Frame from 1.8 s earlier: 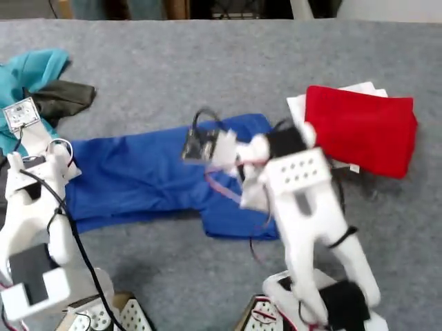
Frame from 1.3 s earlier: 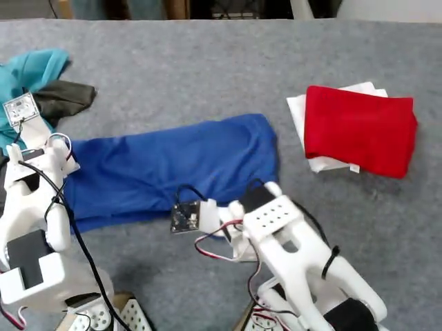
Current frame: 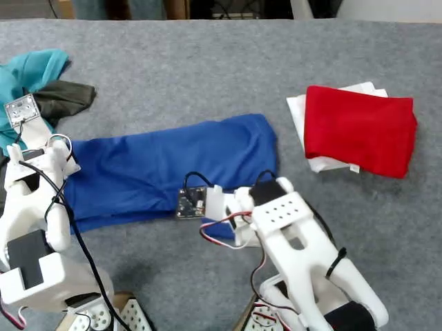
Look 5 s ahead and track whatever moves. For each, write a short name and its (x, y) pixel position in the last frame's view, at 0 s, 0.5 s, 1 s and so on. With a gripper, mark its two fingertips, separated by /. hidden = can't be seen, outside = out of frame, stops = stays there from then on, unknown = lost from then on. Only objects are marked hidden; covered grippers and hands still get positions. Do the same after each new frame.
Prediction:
blue shirt: (173, 176) (173, 176) (173, 176) (172, 175) (169, 173) (164, 171) stops
left gripper: (70, 177)/(63, 179) (70, 177)/(63, 179) (70, 177)/(63, 179) (70, 177)/(63, 179) (70, 177)/(63, 179) (70, 177)/(63, 179) (70, 177)/(63, 179) (70, 177)/(63, 179) (66, 173)/(56, 179) (64, 169)/(45, 181) (80, 181)/(63, 185)
right gripper: (253, 240)/(261, 228) (254, 240)/(259, 232) (253, 233)/(257, 226) (250, 218)/(255, 212) (240, 187)/(246, 182) (227, 148)/(233, 143) (231, 140)/(243, 131) (222, 142)/(231, 135) (232, 140)/(239, 136) (263, 139)/(270, 134) (262, 153)/(269, 148)

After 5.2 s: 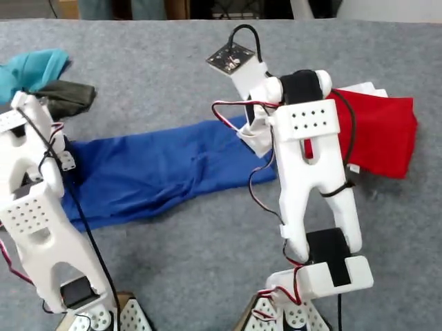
blue shirt: (164, 171) (164, 168) (181, 164) (206, 161) (218, 157) stops
left gripper: (76, 178)/(68, 182) (75, 157)/(68, 159) (125, 146)/(117, 146) (180, 134)/(173, 134) (229, 126)/(222, 126) (236, 117)/(225, 117) (177, 74)/(155, 76) (73, 125)/(59, 128) (83, 162)/(74, 166) (94, 168)/(87, 170) (95, 168)/(88, 170)
right gripper: (262, 153)/(269, 148) (263, 146)/(270, 141) (304, 117)/(314, 112) (384, 99)/(394, 96) (413, 102)/(424, 101) (404, 105)/(414, 103) (349, 111)/(360, 108) (246, 134)/(254, 129) (210, 141)/(217, 136) (233, 150)/(240, 145) (283, 163)/(291, 160)

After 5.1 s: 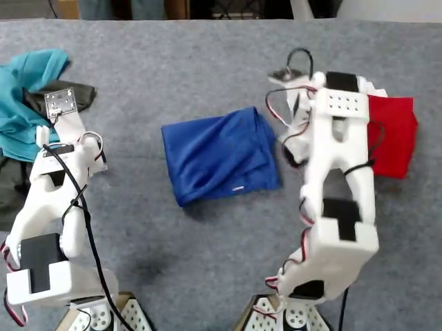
blue shirt: (219, 157) (219, 157) (219, 157) (219, 157) (220, 158) (220, 158) (220, 158) (220, 158) (222, 154) (223, 150) (277, 139)
left gripper: (95, 168)/(88, 170) (98, 166)/(91, 169) (101, 165)/(94, 167) (114, 160)/(107, 163) (168, 143)/(160, 144) (166, 140)/(158, 141) (122, 130)/(114, 132) stops
right gripper: (294, 166)/(302, 163) (291, 167)/(300, 163) (289, 167)/(299, 163) (285, 171)/(295, 166) (274, 188)/(283, 185) (287, 165)/(298, 161) (275, 175)/(294, 174) (249, 169)/(272, 172) (253, 159)/(269, 161) (258, 149)/(266, 149) (314, 140)/(322, 140)

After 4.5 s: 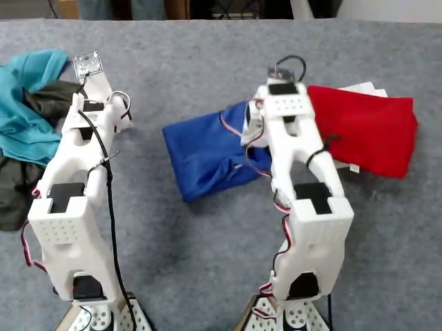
blue shirt: (223, 150) (277, 139) (331, 128) (353, 126) (354, 129) (355, 131) stops
teal shirt: (25, 108) (25, 108) (25, 108) (24, 107) (23, 106) (22, 104) (50, 93) (146, 100) (214, 165) (215, 163) (217, 160)
dark olive shirt: (32, 156) (32, 156) (32, 156) (32, 155) (33, 154) (33, 152) (44, 139) (93, 138) (142, 160) (134, 158) (127, 157)
left gripper: (123, 131)/(115, 134) (123, 131)/(115, 134) (123, 131)/(115, 134) outside outside outside (46, 68)/(38, 71) (157, 71)/(149, 72) (224, 140)/(204, 138) (163, 145)/(147, 145) (102, 149)/(91, 152)
right gripper: (258, 149)/(266, 149) (314, 140)/(322, 140) (370, 131)/(378, 132) (390, 124)/(399, 126) (385, 119)/(398, 122) (381, 114)/(397, 118) (376, 114)/(394, 118) (374, 119)/(392, 123) (323, 109)/(340, 112) (298, 115)/(314, 117) (273, 122)/(288, 123)

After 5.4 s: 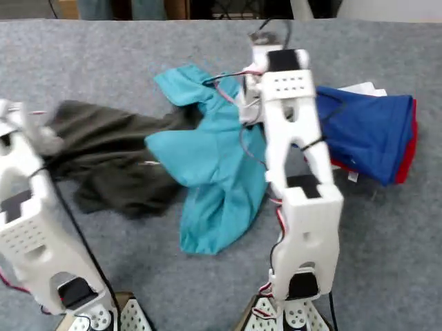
teal shirt: (218, 157) (230, 157) (237, 158) stops
dark olive shirt: (121, 155) (72, 155) (50, 157) (48, 159) stops
left gripper: (52, 153)/(46, 157) outside (6, 148)/(0, 155) (9, 152)/(3, 158) (15, 157)/(9, 163) stops
right gripper: (253, 127)/(267, 127) (252, 120)/(266, 119) (231, 118)/(246, 113) (208, 128)/(221, 119) (192, 143)/(203, 130) (191, 152)/(201, 138) (193, 155)/(202, 141) (194, 152)/(202, 139) (195, 147)/(202, 135) stops

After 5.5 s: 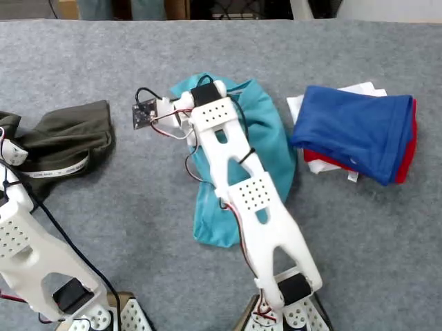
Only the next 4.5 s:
teal shirt: (238, 158) (217, 127) (197, 95) (197, 128) (206, 142) (209, 148) stops
left gripper: (17, 159)/(10, 164) (23, 145)/(9, 156) (30, 132)/(7, 148) (26, 120)/(3, 139) (120, 115)/(91, 125) (161, 111)/(132, 119) (166, 108)/(141, 120) (168, 109)/(148, 123) (167, 113)/(152, 126) (166, 116)/(156, 126)
right gripper: (198, 143)/(202, 137) (202, 88)/(208, 82) (206, 33)/(214, 27) (241, 24)/(250, 19) (277, 93)/(285, 89) (290, 122)/(297, 119) (288, 125)/(295, 122) stops

